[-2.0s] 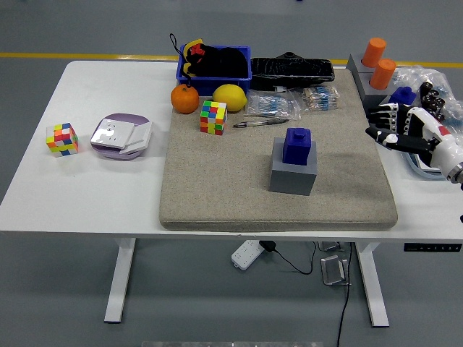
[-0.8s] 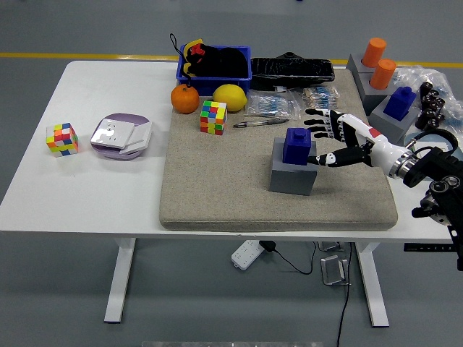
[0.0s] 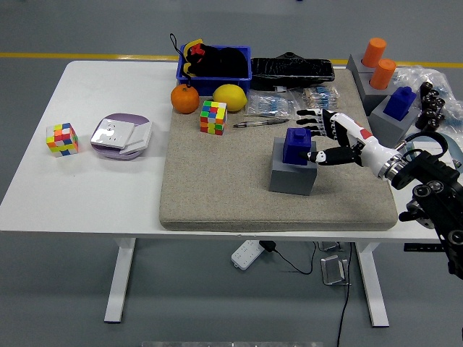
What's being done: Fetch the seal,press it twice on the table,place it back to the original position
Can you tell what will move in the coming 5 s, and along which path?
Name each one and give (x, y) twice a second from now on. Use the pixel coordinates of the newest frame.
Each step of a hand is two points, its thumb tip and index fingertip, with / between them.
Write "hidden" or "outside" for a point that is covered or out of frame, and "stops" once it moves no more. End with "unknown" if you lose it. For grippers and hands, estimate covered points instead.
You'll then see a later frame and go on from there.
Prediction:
blue square seal: (297, 146) (297, 146) (296, 147) (300, 141) (318, 121) (348, 125) (349, 153) (347, 166) (346, 138) (327, 114) (298, 131)
black and white robot hand: (300, 155)/(297, 112) (296, 158)/(292, 119) (296, 155)/(290, 125) (298, 147)/(295, 118) (319, 128)/(316, 97) (349, 130)/(349, 102) (348, 157)/(348, 131) (346, 170)/(346, 146) (346, 143)/(345, 117) (328, 120)/(327, 91) (299, 136)/(297, 108)

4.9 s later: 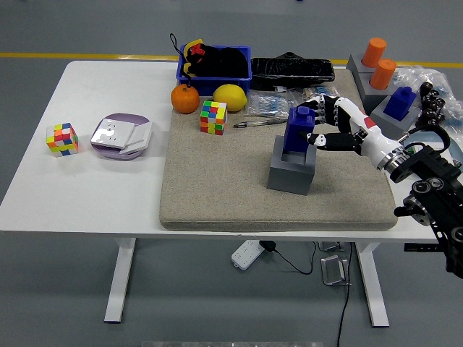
blue square seal: (299, 129) (296, 136) (296, 142) (296, 142) (295, 142) (294, 140) (294, 140) (296, 140) (296, 142) stops
black and white robot hand: (300, 134)/(297, 107) (297, 141)/(294, 114) (297, 147)/(293, 121) (297, 147)/(293, 121) (296, 147)/(292, 121) (294, 145)/(291, 119) (294, 144)/(291, 118) (296, 144)/(293, 118) (295, 147)/(292, 121) (294, 150)/(290, 124) (293, 151)/(289, 125)

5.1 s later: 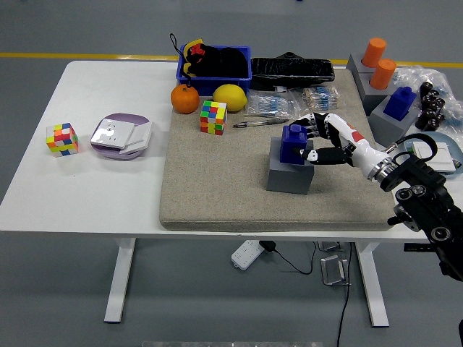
black and white robot hand: (293, 151)/(289, 125) (292, 157)/(289, 118) (292, 160)/(292, 112) (312, 127)/(313, 96) (373, 109)/(384, 83) (438, 112)/(447, 89) outside outside outside outside outside

